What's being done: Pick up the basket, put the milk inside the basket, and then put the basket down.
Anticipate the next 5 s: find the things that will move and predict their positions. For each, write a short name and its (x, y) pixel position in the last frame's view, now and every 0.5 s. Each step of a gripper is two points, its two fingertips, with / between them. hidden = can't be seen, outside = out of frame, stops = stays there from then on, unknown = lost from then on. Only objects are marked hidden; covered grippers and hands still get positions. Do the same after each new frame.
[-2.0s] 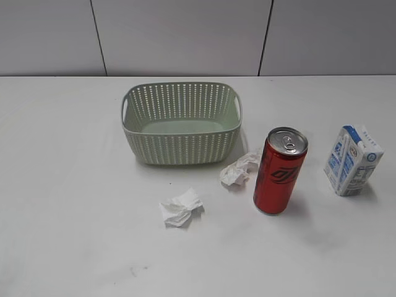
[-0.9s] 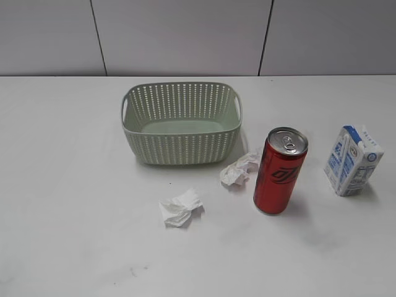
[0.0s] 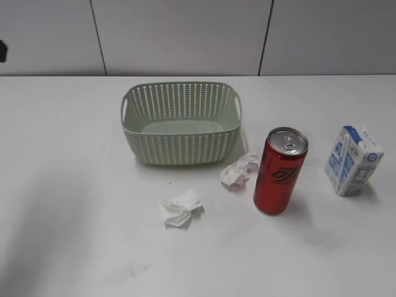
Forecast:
green plastic basket: (181, 123) (181, 123) (181, 123) (180, 123) (177, 124) (175, 115) (177, 104) (175, 119) (137, 169) (137, 177) (137, 175)
robot's left gripper: outside (64, 67)/(99, 71) (102, 102)/(136, 103) (109, 124)/(140, 124) (115, 127)/(137, 126) (129, 116)/(129, 116) (117, 107)/(117, 107) (109, 120)/(109, 120) (66, 185)/(66, 185) (74, 183)/(74, 183) (75, 181)/(75, 181)

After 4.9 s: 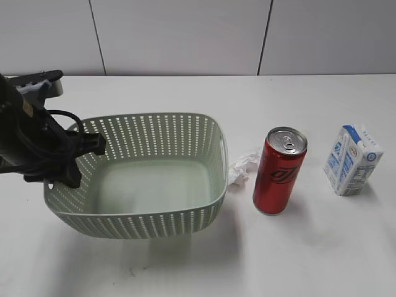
blue and white milk carton: (353, 160) (353, 160) (353, 160) (356, 163) (384, 121) (319, 78) (188, 118) (177, 140) (167, 169) stops
robot's right gripper: outside (358, 139)/outside (337, 168)/(370, 164) (347, 170)/(366, 168) (378, 128)/outside (314, 97)/(335, 89) (174, 136)/(195, 123) (159, 165)/(178, 152) (153, 171)/(182, 149) (172, 126)/(203, 101) (316, 82)/(350, 69)

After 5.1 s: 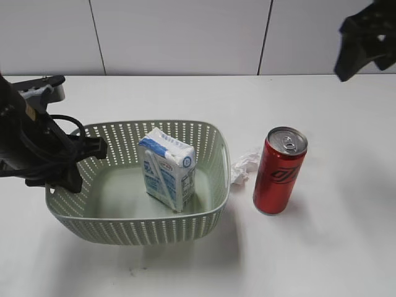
green plastic basket: (139, 182) (139, 184) (138, 182) (150, 158) (162, 133) (172, 114) (173, 117) (173, 119) stops
blue and white milk carton: (168, 170) (168, 171) (166, 167) (175, 145) (184, 122) (191, 104) (191, 107) (192, 109) stops
robot's left gripper: (77, 186)/(77, 186) (76, 189)/(76, 189) (76, 189)/(76, 189) (78, 185)/(78, 185) (98, 143)/(98, 143) (115, 116)/(115, 116) (124, 123)/(124, 123) (111, 121)/(142, 117) (46, 71)/(83, 66) outside outside
robot's right gripper: (349, 76)/(385, 68) outside outside outside stops

